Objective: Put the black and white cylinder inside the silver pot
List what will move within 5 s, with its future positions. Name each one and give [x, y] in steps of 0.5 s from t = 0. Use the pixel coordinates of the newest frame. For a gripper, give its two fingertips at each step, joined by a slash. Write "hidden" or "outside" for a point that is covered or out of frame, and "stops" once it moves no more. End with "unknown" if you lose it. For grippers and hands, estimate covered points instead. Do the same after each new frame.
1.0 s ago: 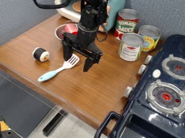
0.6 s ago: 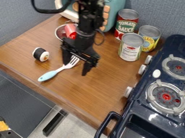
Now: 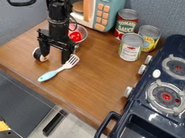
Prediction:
black and white sushi roll: [41, 54] [40, 54] [39, 54] [38, 54] [38, 55] [37, 55] [36, 55] [36, 56] [46, 46] [59, 41] [65, 36]
black robot gripper: [45, 56]/[64, 64] [40, 52]/[57, 57] [36, 51]/[54, 57] [32, 51]/[50, 56] [28, 50]/[46, 56] [25, 50]/[43, 56] [27, 51]/[41, 56] [30, 53]/[40, 56] [40, 43]/[50, 46] [54, 37]/[63, 42] [59, 33]/[70, 37]

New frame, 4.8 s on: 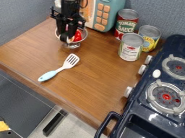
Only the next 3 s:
black and white sushi roll: [66, 37] [64, 33] [61, 29] [61, 28] [61, 30] stops
black robot gripper: [61, 34]/[70, 38] [57, 31]/[70, 35] [53, 27]/[69, 32] [52, 27]/[69, 32] [48, 28]/[66, 34] [38, 32]/[57, 38] [34, 41]/[54, 47]

